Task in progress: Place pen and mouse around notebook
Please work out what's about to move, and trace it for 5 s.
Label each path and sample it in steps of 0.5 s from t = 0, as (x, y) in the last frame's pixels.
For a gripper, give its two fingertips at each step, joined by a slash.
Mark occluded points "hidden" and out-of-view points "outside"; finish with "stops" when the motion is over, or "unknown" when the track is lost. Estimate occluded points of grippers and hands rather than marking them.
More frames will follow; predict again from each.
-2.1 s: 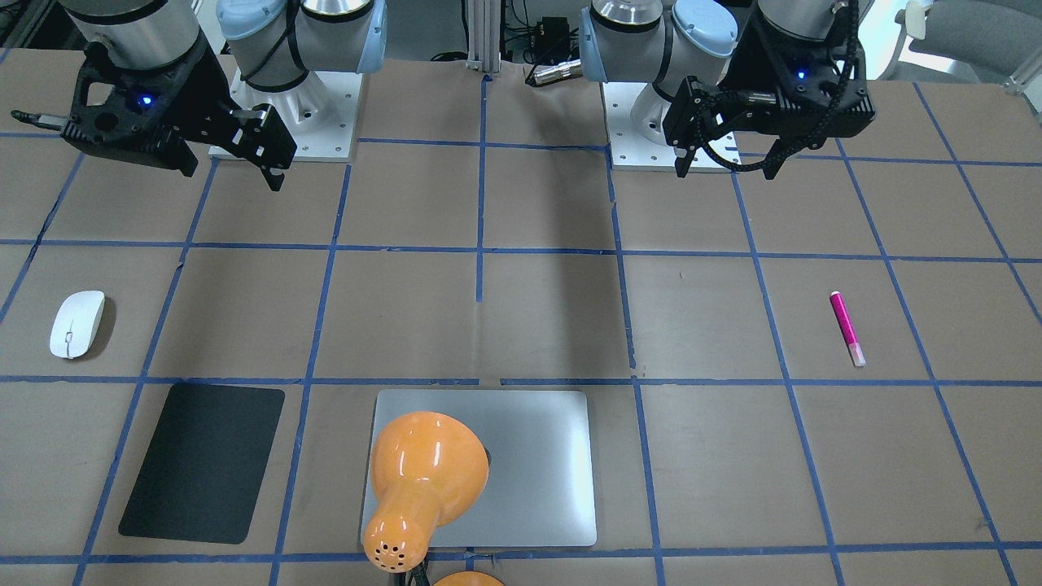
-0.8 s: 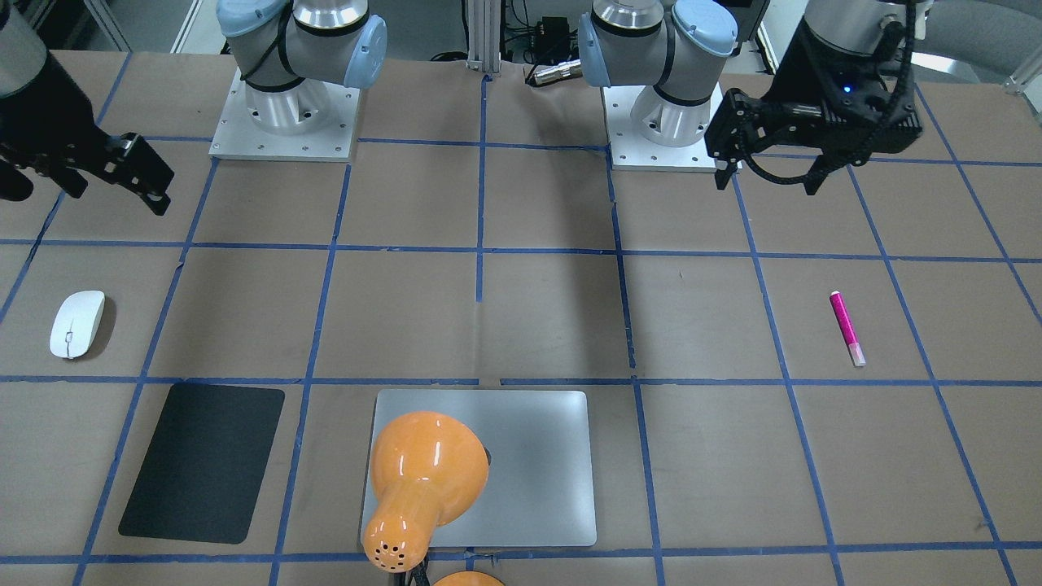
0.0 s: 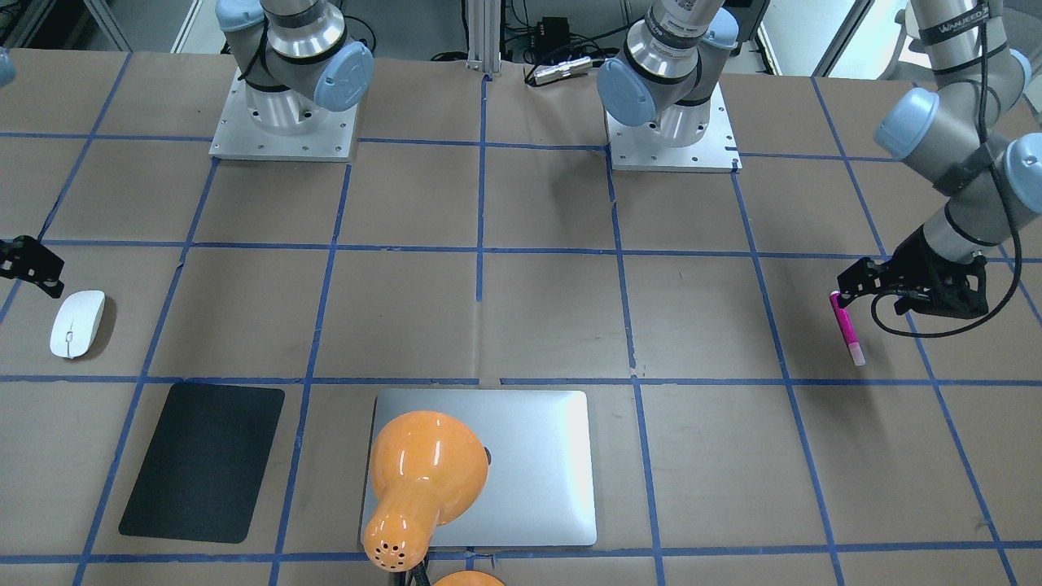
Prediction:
white computer mouse: (76, 324) (76, 324) (76, 324) (76, 324) (78, 324) (75, 323) (68, 331) (86, 357) (128, 397) (170, 438) (198, 465)
pink pen: (847, 327) (847, 327) (846, 325) (845, 319) (803, 311) (687, 299) (566, 296) (504, 300) (495, 300) (485, 301) (479, 301)
robot's left gripper: (894, 310)/(841, 304) (873, 325)/(826, 323) (851, 328)/(834, 328) (851, 323)/(842, 324) (814, 311)/(806, 314) (688, 298)/(682, 305) (559, 287)/(554, 296) (497, 301)/(495, 310) (479, 299)/(477, 309) (492, 276)/(467, 313) (565, 245)/(499, 262)
robot's right gripper: (59, 293)/outside (81, 315)/(19, 316) (96, 329)/(37, 330) (108, 331)/(52, 332) (114, 327)/(63, 329) (104, 328)/(67, 329) (82, 329)/(43, 329) (112, 364)/(70, 362) (169, 424)/(126, 420) (214, 464)/(173, 458) (226, 471)/(186, 466)

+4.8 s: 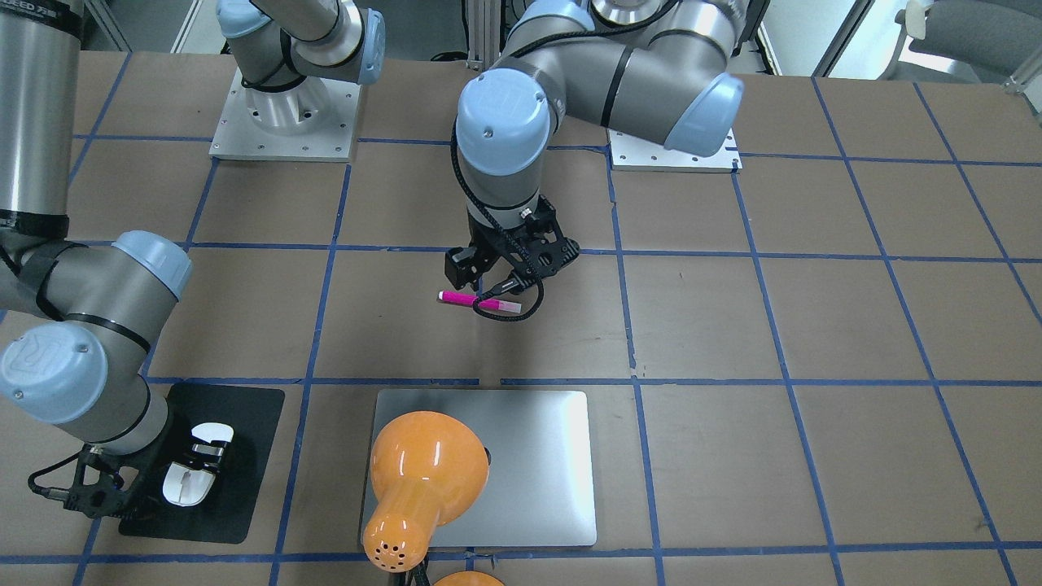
robot's left gripper: (537, 249)/(480, 278) (631, 243)/(556, 239) (702, 232)/(623, 222) (711, 225)/(632, 215) stops
robot's right gripper: (226, 470)/(185, 464) (231, 472)/(177, 465) (233, 446)/(166, 437) (257, 323)/(186, 309) (287, 208)/(212, 197) (281, 189)/(204, 177) stops

